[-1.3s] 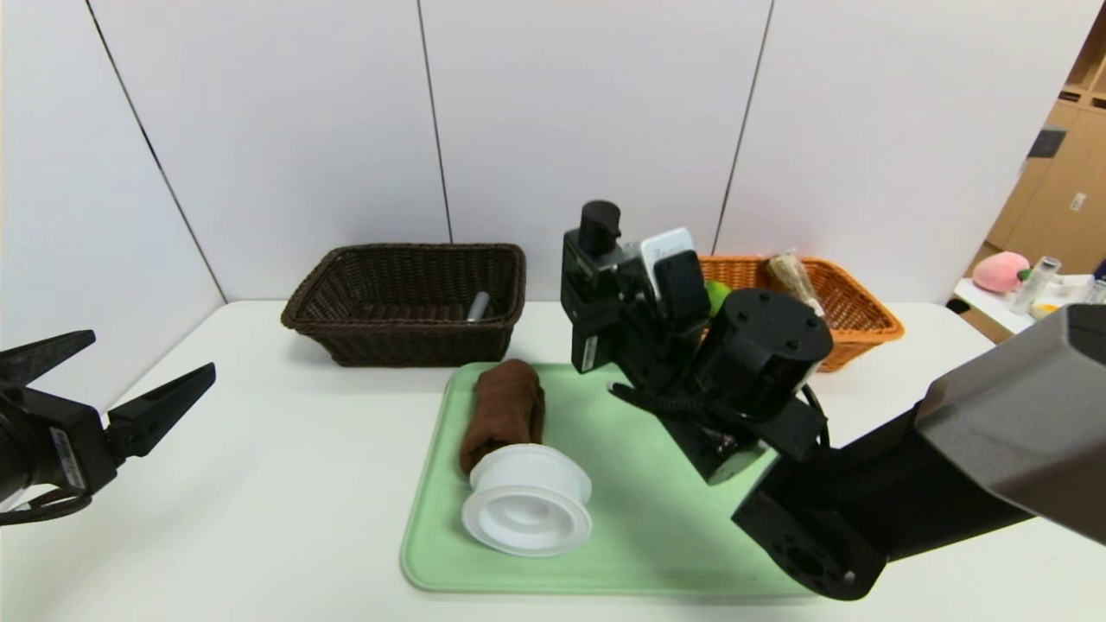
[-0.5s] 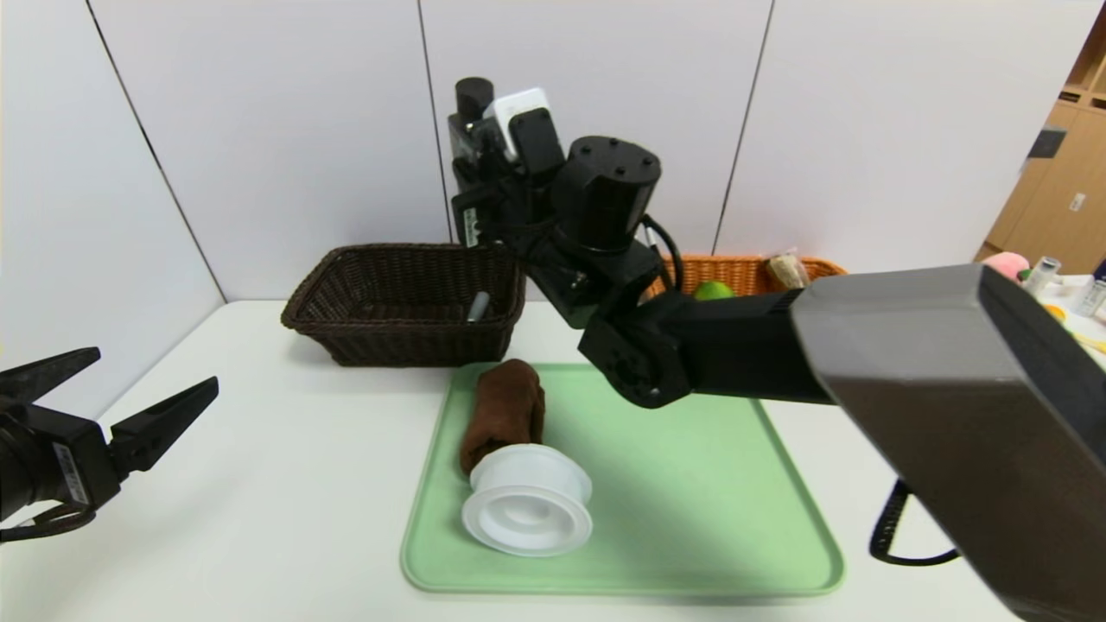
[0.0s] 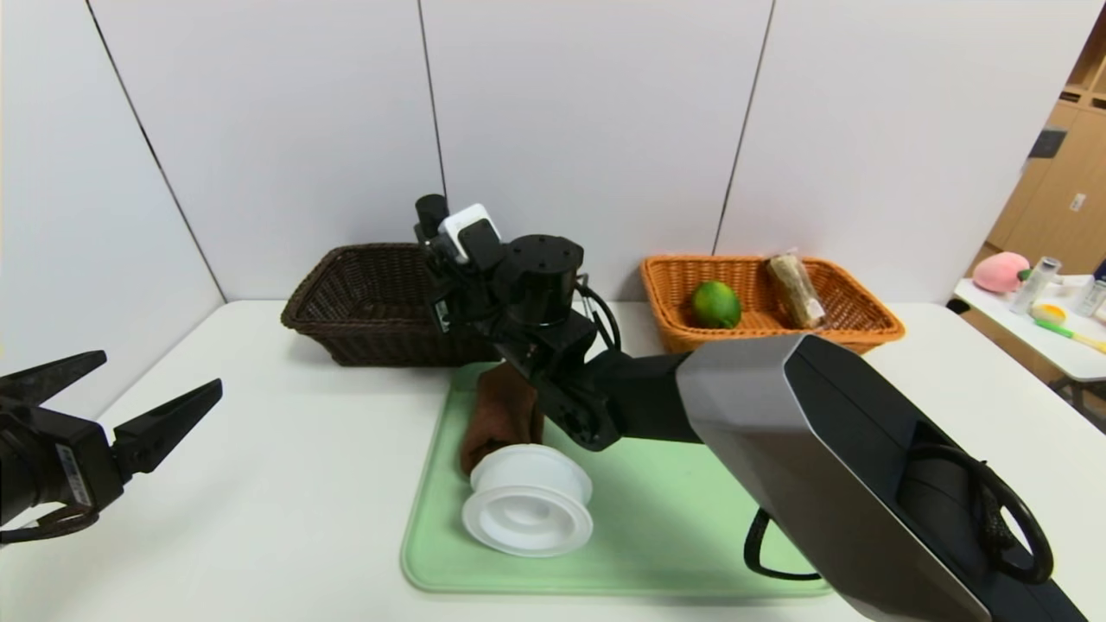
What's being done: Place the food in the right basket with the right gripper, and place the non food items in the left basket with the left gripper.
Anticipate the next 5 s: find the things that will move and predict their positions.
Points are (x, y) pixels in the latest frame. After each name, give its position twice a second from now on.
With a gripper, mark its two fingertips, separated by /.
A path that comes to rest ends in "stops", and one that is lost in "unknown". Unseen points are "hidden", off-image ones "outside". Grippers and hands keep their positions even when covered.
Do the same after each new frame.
black bottle: (441, 252) (422, 267) (404, 282) (387, 295) (387, 295) (387, 295) (387, 295) (387, 295) (387, 295) hidden hidden
left gripper: (221, 384)/(105, 354) (219, 381)/(102, 352) (217, 378)/(100, 349) (214, 375)/(96, 347) (206, 371)/(87, 342) (222, 357)/(105, 326) (294, 340)/(190, 302) (380, 389)/(314, 310) (408, 495)/(408, 350) (484, 502)/(492, 369) (486, 522)/(508, 390)
right gripper: (420, 261)/(465, 244) (425, 249)/(479, 227) (429, 236)/(493, 209) (444, 219)/(518, 188) (609, 151)/(699, 123) (826, 199)/(937, 175) (988, 342)/(1103, 347) (1006, 379)/(1104, 379) (1003, 396)/(1104, 383) (994, 396)/(1104, 380) (990, 394)/(1104, 378)

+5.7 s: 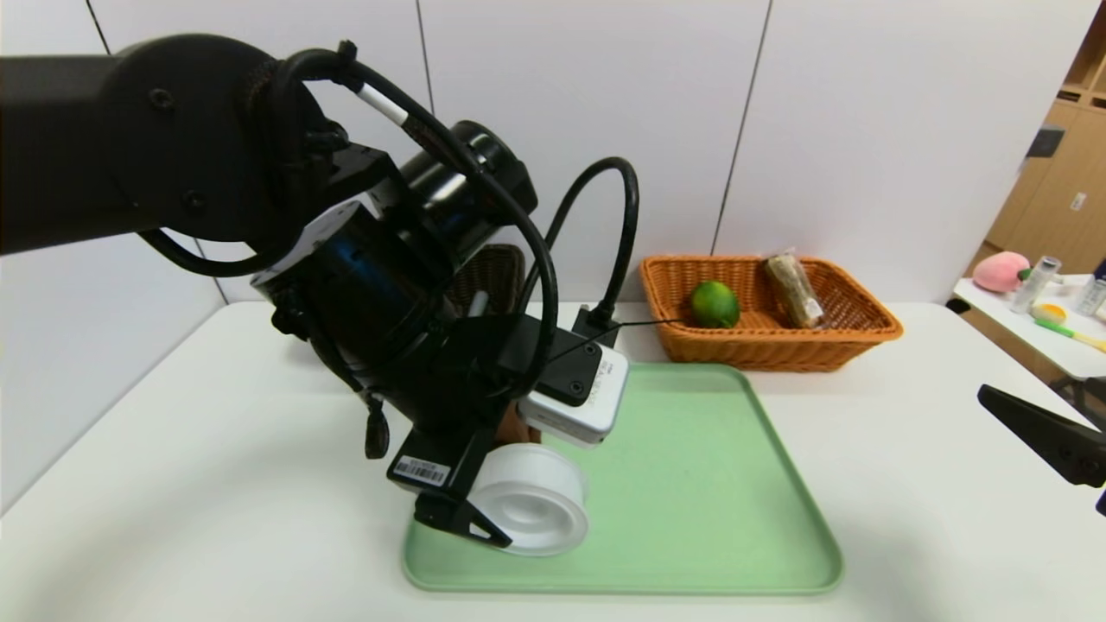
white round plastic dish: (527, 499) (527, 499) (527, 499) (527, 499) (527, 499) (527, 499) (527, 499) (532, 509) (544, 463) (546, 333) (440, 214)
left gripper: (510, 544)/(534, 411) (516, 534)/(538, 407) (517, 540)/(539, 414) (515, 555)/(539, 427) (518, 559)/(542, 433) (521, 568)/(545, 439) (530, 547)/(546, 451) (532, 543)/(550, 462) (547, 496)/(561, 416) (561, 358)/(545, 284) (465, 213)/(414, 187)
right gripper: (980, 389)/(1089, 377) (977, 387)/(1084, 377) (976, 383)/(1082, 373) (976, 379)/(1080, 368) (973, 383)/(1077, 373) (972, 384)/(1075, 373) (970, 387)/(1070, 376) (968, 393)/(1061, 379) (962, 409)/(1058, 394) (958, 429)/(1058, 409) (957, 442)/(1059, 415)

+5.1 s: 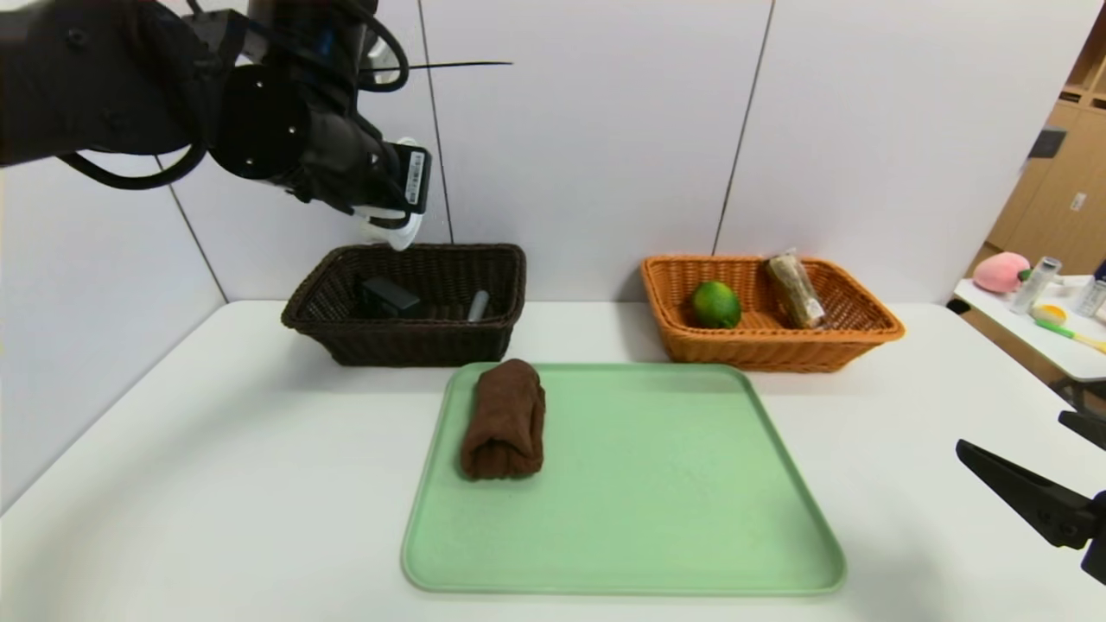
white round plastic dish: (389, 194) (397, 213) (426, 251) (444, 283) (449, 298) (453, 302) (453, 302) hidden hidden (453, 302) (453, 302)
left gripper: (415, 183)/(358, 178) (425, 209)/(369, 204) (457, 249)/(403, 242) (472, 279)/(418, 271) (483, 271)/(392, 261) (480, 255)/(375, 243) (487, 265)/(372, 246) (532, 342)/(409, 329) (550, 403)/(432, 394) (564, 417)/(447, 407) (564, 423)/(462, 413)
right gripper: (957, 444)/(1059, 415) (965, 447)/(1069, 424) (965, 457)/(1068, 428) (963, 456)/(1066, 427) (962, 459)/(1065, 428) (961, 463)/(1065, 430) (961, 470)/(1065, 434) (964, 472)/(1070, 437) (970, 483)/(1077, 445) (970, 489)/(1078, 449) (968, 493)/(1076, 455)

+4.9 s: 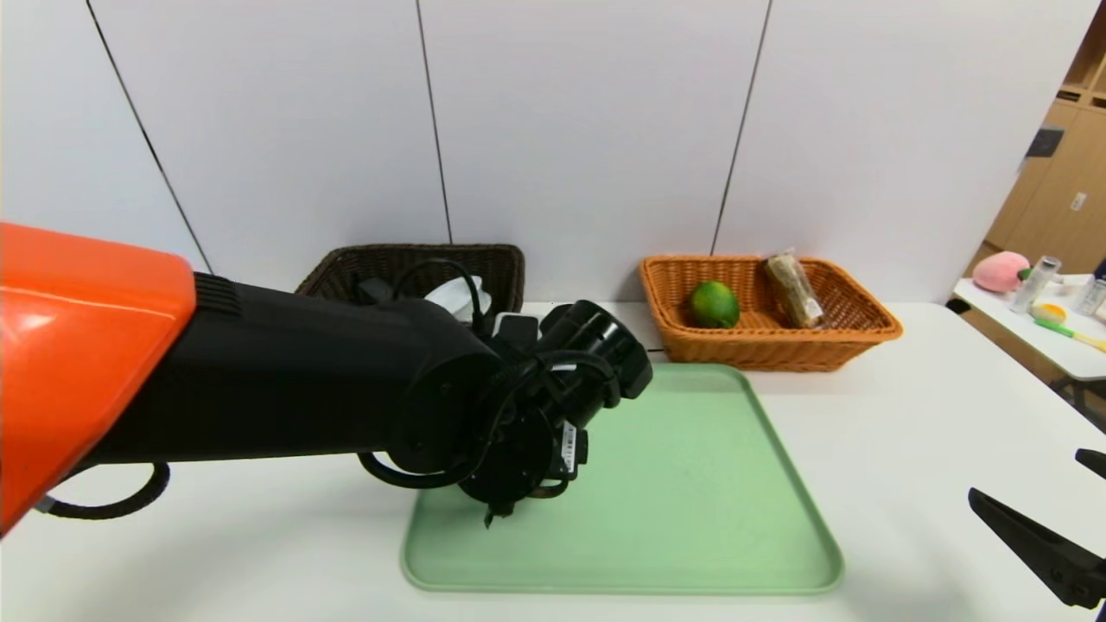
rolled brown towel: hidden hidden hidden hidden hidden (499, 245) (413, 177) (404, 206) (421, 247) (424, 268) (422, 291)
left gripper: (569, 423)/(460, 413) (540, 421)/(473, 414) (533, 416)/(480, 411) (538, 400)/(489, 394) (551, 377)/(499, 368) (516, 258)/(462, 248) (427, 191)/(378, 184) (419, 220)/(376, 214) (437, 260)/(396, 253) (450, 266)/(391, 256) (447, 247)/(354, 236)
right gripper: (968, 492)/(1077, 454) (968, 496)/(1075, 458) (969, 495)/(1076, 458) (971, 496)/(1078, 459) (973, 499)/(1080, 461) (974, 495)/(1083, 457) (982, 481)/(1091, 443) (988, 476)/(1097, 438) (990, 478)/(1099, 440) (990, 480)/(1099, 441) (996, 471)/(1101, 433)

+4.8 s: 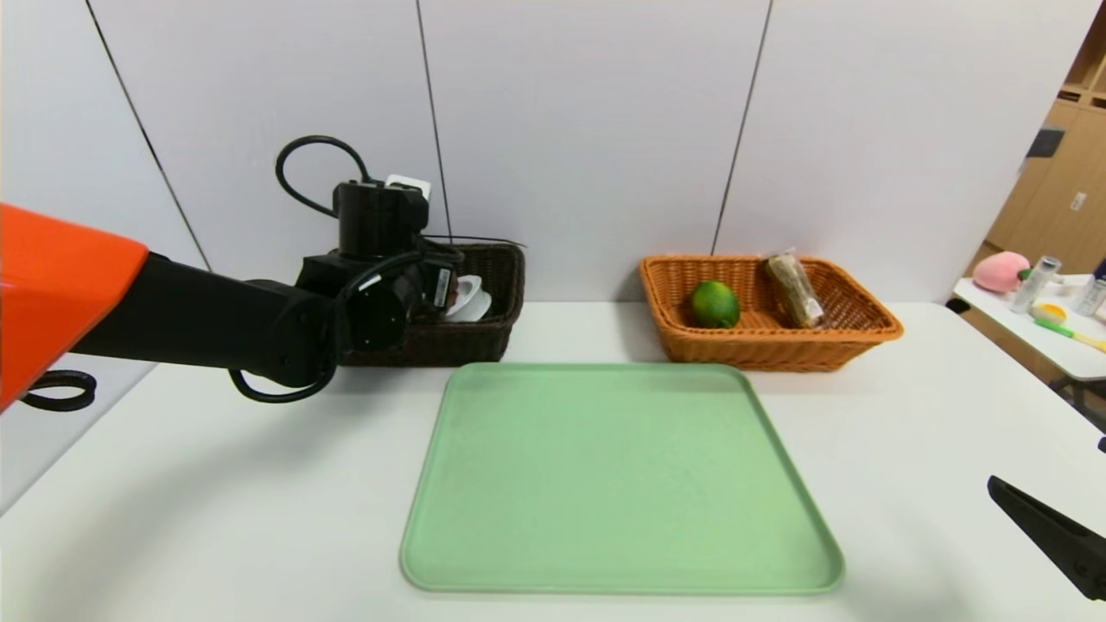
left gripper: (463, 263)/(373, 251) (423, 224)/(325, 213) outside outside outside outside outside outside outside outside outside
right gripper: (989, 480)/(1097, 441) (1008, 458)/(1104, 423) outside outside outside outside outside outside outside outside outside

